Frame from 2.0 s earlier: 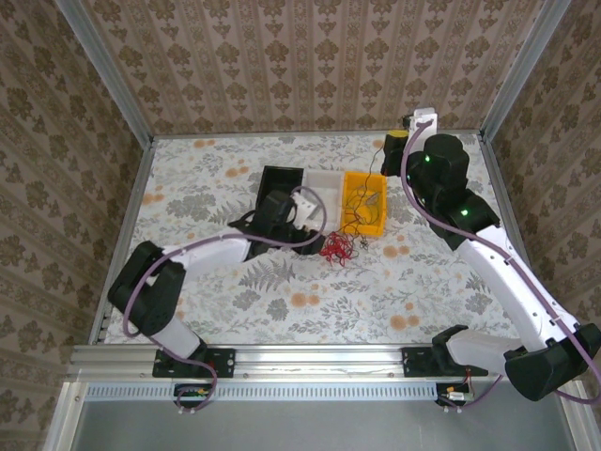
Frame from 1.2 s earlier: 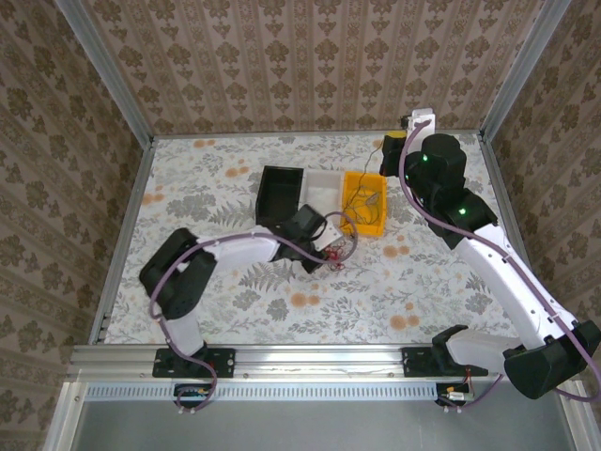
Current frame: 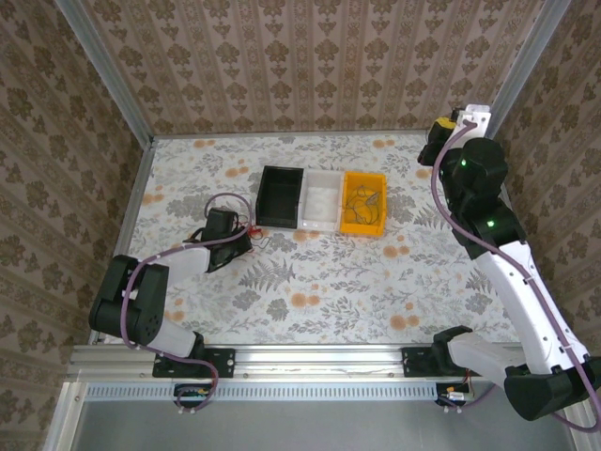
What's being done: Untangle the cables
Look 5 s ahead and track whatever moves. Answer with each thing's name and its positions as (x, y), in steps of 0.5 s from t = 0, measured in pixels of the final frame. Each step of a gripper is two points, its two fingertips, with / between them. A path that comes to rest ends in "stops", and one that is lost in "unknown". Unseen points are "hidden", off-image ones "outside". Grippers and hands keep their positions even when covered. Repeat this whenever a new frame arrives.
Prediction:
knotted black cable: hidden hidden (334, 150) (344, 156) (342, 171) (337, 180) (328, 174) (321, 185) (320, 190) stops
long black cable: (254, 239) (254, 239) (254, 239) (254, 239) (254, 239) (254, 239) (255, 239) (268, 243) (285, 250) stops
red cable: (242, 241) (242, 241) (242, 241) (242, 241) (242, 241) (242, 241) (245, 239) (261, 241) (278, 247) stops
red cable: (254, 232) (254, 232) (254, 232) (254, 232) (254, 232) (254, 232) (256, 234) (270, 239) (286, 243) stops
red cable: (250, 229) (250, 229) (250, 229) (250, 229) (250, 229) (250, 229) (251, 231) (262, 232) (274, 229) stops
robot's left gripper: (243, 242)/(244, 242) (244, 244)/(245, 244) (244, 244)/(245, 244) (244, 244)/(245, 244) (244, 244)/(245, 244) (245, 244)/(245, 244) (245, 244)/(246, 244) (260, 243)/(261, 243) (276, 249)/(276, 250) stops
robot's right gripper: (442, 120)/(442, 120) (426, 91)/(427, 91) (354, 113)/(354, 113) (356, 90)/(356, 90) (353, 77)/(353, 77) (354, 98)/(354, 98) (346, 103)/(346, 103) (333, 159)/(333, 159) (331, 176)/(331, 176) (350, 172)/(351, 172) (330, 176)/(331, 175)

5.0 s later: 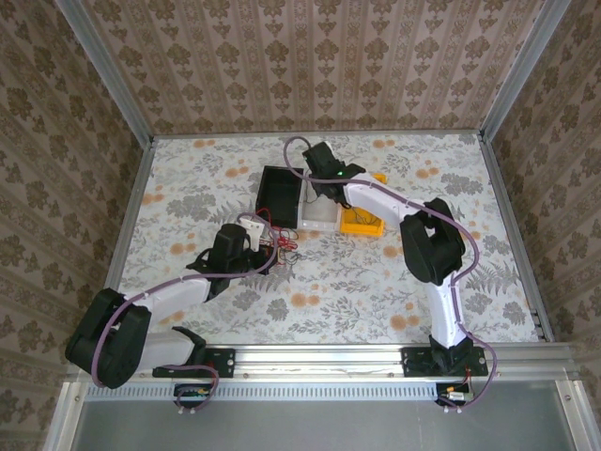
long black cable: (284, 250) (284, 250) (284, 250) (284, 250) (284, 250) (284, 249) (291, 243) (302, 228) (313, 209) (324, 190) (332, 167)
red cable: (278, 247) (278, 247) (278, 247) (278, 247) (278, 247) (278, 247) (273, 244) (266, 241) (258, 239) (251, 238) (247, 236)
red cable: (285, 242) (285, 242) (285, 242) (285, 242) (285, 242) (286, 241) (283, 236) (276, 232) (269, 230) (261, 228) (260, 225)
red cable: (273, 229) (273, 229) (273, 229) (273, 229) (273, 229) (274, 230) (274, 231) (270, 227) (266, 223) (261, 218) (257, 213)
robot's left gripper: (277, 250)/(277, 251) (277, 251)/(277, 251) (278, 251)/(278, 251) (278, 249)/(279, 249) (281, 250)/(281, 250) (280, 247)/(280, 248) (274, 244)/(274, 244) (269, 245)/(269, 245) (253, 250)/(260, 249) (250, 246)/(251, 246) (251, 240)/(251, 240)
robot's right gripper: (330, 175)/(331, 175) (320, 187)/(332, 184) (307, 211)/(318, 205) (294, 271)/(303, 261) (296, 266)/(305, 255) (293, 261)/(296, 257) (333, 234)/(333, 234) (384, 190)/(384, 190) (444, 142)/(445, 142) (467, 115)/(467, 115) (436, 84)/(436, 84)

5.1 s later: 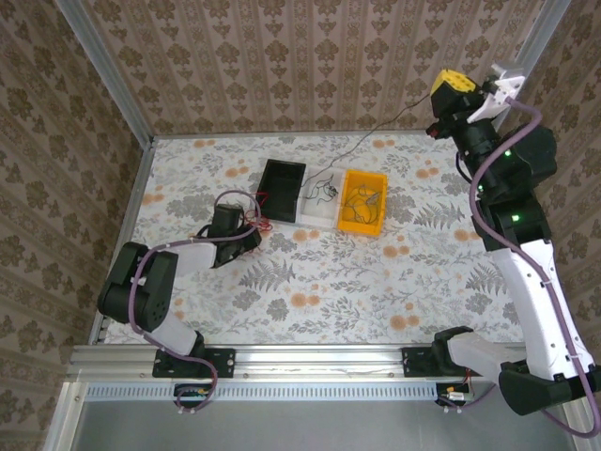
long black cable: (333, 163) (330, 160) (337, 142) (340, 126) (374, 116) (446, 134) (420, 122) (394, 110) (375, 105) (382, 116) (406, 139)
red cable: (247, 236) (247, 236) (242, 240) (241, 242) (234, 250) (234, 250) stops
red cable: (260, 224) (261, 223) (256, 232) (254, 233) (251, 231) (250, 231) (250, 228) (251, 225) stops
red cable: (256, 212) (260, 211) (254, 220) (249, 221) (245, 226) (244, 226) (245, 223) stops
robot's left gripper: (250, 240)/(255, 238) (242, 241)/(260, 234) (229, 249)/(248, 241) (220, 253)/(245, 241) (220, 253)/(245, 241) (222, 252)/(246, 243) (237, 244)/(238, 243) (242, 242)/(242, 242) stops
robot's right gripper: (444, 73)/(444, 73) (412, 72)/(412, 72) (438, 42)/(438, 42) (445, 12)/(445, 12) (515, 1)/(516, 1) (478, 51)/(478, 51) outside outside outside outside outside

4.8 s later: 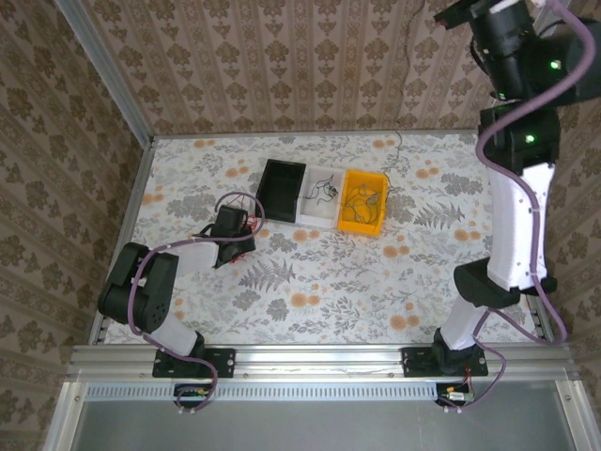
long black cable: (400, 127) (414, 157) (367, 117) (343, 133) (318, 150) (313, 157) (319, 161) (321, 174) (320, 183) (320, 189) (320, 193)
robot's right gripper: outside outside outside outside (352, 10)/(352, 10) (349, 54)/(349, 54) (378, 59)/(378, 59) (360, 105)/(360, 105) (390, 133)/(390, 133) (377, 146)/(377, 146) (342, 148)/(342, 148)

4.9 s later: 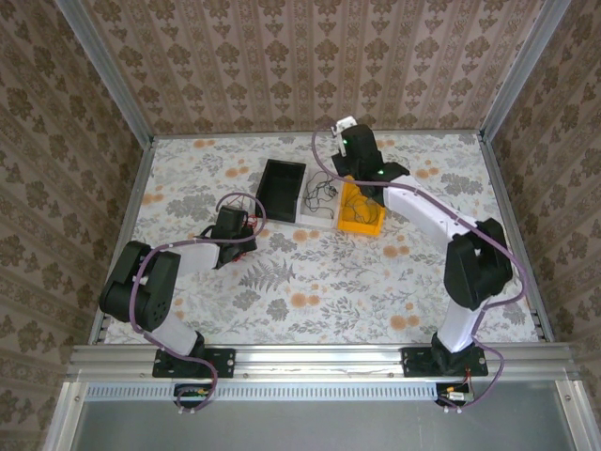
black bin: (281, 191) (281, 191) (281, 191) (281, 191) (281, 191) (281, 191) (283, 191) (293, 190) (303, 190) stops
white bin: (321, 197) (321, 197) (321, 197) (321, 197) (321, 197) (321, 197) (324, 196) (334, 193) (344, 191) stops
yellow bin: (362, 202) (362, 202) (362, 202) (362, 202) (362, 202) (363, 202) (366, 200) (376, 195) (386, 189) stops
grey cable: (362, 204) (362, 204) (362, 204) (362, 204) (362, 204) hidden hidden hidden (390, 189) stops
knotted black cable: (323, 190) (323, 190) (323, 190) (323, 190) (323, 190) (323, 190) (325, 189) (336, 185) (346, 182) stops
long black cable: (320, 193) (320, 194) (320, 196) (320, 197) (320, 197) (320, 197) (322, 197) (333, 193) (344, 190) stops
red cable: (239, 248) (239, 248) (239, 248) (239, 248) (246, 250) (266, 260) stops
red cable: (251, 224) (251, 224) (251, 224) (251, 223) (259, 227) (286, 242) (285, 241) stops
red cable: (247, 219) (247, 219) (247, 219) (247, 219) (255, 222) (280, 235) (279, 230) stops
robot's left gripper: (247, 239)/(247, 239) (247, 239)/(247, 239) (247, 239)/(247, 239) (247, 239)/(248, 239) (254, 239)/(254, 239) (275, 257)/(286, 259) (243, 233)/(265, 231) (241, 243)/(262, 240) (255, 250)/(271, 248) (264, 241)/(267, 241) (267, 240)/(267, 240)
robot's right gripper: (347, 149)/(348, 149) (329, 160)/(329, 160) (326, 172)/(329, 171) (323, 164)/(337, 159) (328, 189)/(341, 184) (332, 201)/(346, 198) (343, 196)/(357, 195) (355, 189)/(369, 189) (302, 224)/(314, 219) (294, 233)/(303, 229) (286, 244)/(291, 242)

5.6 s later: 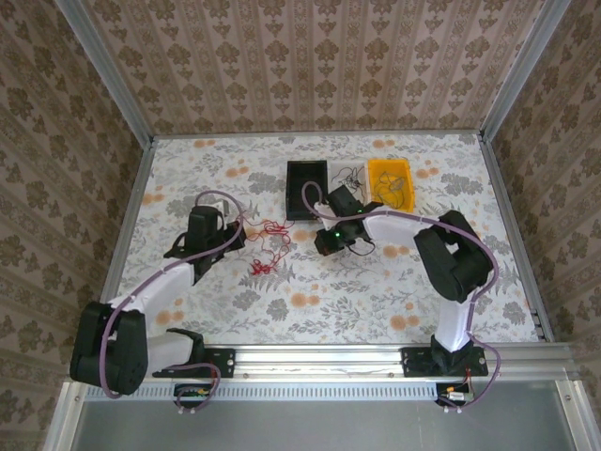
red cable: (280, 235) (282, 239) (283, 241) (284, 241) (286, 239) (294, 233) (334, 225) (353, 225) stops
red cable: (269, 227) (267, 224) (266, 221) (268, 221) (269, 221) (266, 222) (246, 234) (233, 232) (239, 199) (273, 195) (294, 193)
robot's left gripper: (242, 230)/(242, 230) (255, 220)/(255, 220) (257, 219)/(258, 219) (261, 222)/(261, 222) (263, 221)/(263, 221) (251, 220)/(252, 220) (212, 227)/(212, 227) (192, 229)/(193, 228) (215, 186)/(215, 186) (256, 173)/(256, 173) (280, 169)/(280, 169)
robot's right gripper: (319, 248)/(319, 248) (306, 226)/(316, 222) (285, 228)/(297, 221) (293, 246)/(305, 239) (294, 248)/(301, 244) (322, 242)/(322, 241) (373, 239)/(373, 239) (391, 238)/(391, 238) stops

